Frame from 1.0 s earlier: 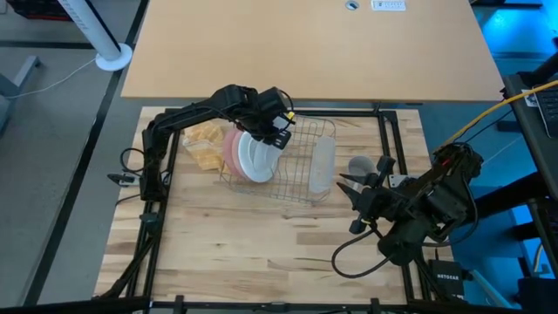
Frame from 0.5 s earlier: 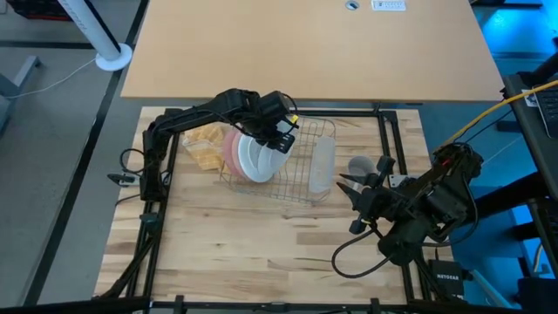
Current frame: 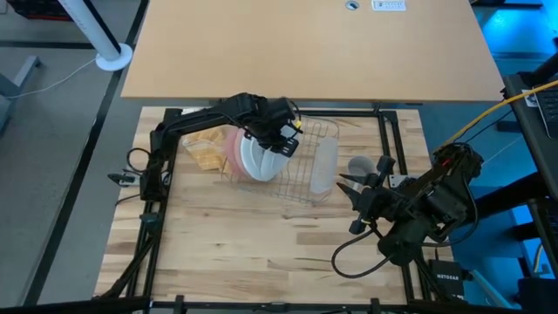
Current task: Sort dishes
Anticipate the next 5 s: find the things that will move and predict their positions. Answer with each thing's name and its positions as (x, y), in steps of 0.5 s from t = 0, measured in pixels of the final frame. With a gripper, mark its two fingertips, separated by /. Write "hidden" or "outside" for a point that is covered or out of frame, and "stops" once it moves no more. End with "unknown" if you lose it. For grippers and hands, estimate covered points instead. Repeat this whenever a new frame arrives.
white plate: (260, 154) (263, 146) (265, 145) (262, 142) stops
pink plate: (253, 151) (257, 144) (258, 142) (255, 140) stops
pink plate: (244, 149) (249, 141) (250, 140) (248, 137) stops
robot's left gripper: (279, 152)/(281, 152) (278, 147)/(281, 148) (284, 132)/(287, 133) (285, 139)/(288, 140) (269, 137)/(276, 143) (253, 131)/(260, 138) (263, 126)/(269, 134) (253, 132)/(255, 143) (206, 130)/(203, 144) (198, 154)/(194, 168) (218, 167)/(215, 178)
robot's right gripper: (337, 182)/(340, 175) (336, 185)/(339, 178) (335, 186)/(338, 179) (335, 186)/(338, 179) (335, 187)/(338, 180) (335, 186)/(338, 179) (336, 182)/(339, 175) (335, 185)/(339, 178) (362, 151)/(366, 144) (371, 145)/(375, 141) (346, 181)/(348, 177)

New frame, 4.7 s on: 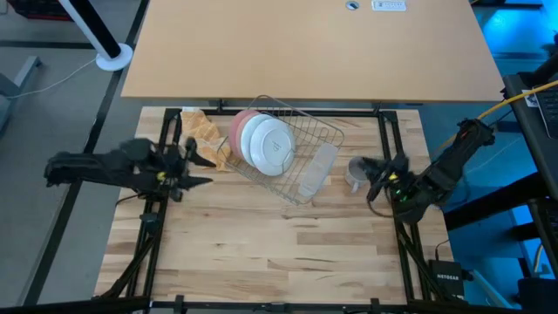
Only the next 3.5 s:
robot's left gripper: (215, 165)/(212, 178) (212, 162)/(210, 173) (209, 154)/(211, 162) (209, 162)/(213, 168) stops
robot's right gripper: (360, 160)/(363, 156) (340, 197)/(341, 192) (352, 218)/(349, 212) (364, 197)/(362, 190) (357, 203)/(355, 197) (351, 192)/(351, 186) stops

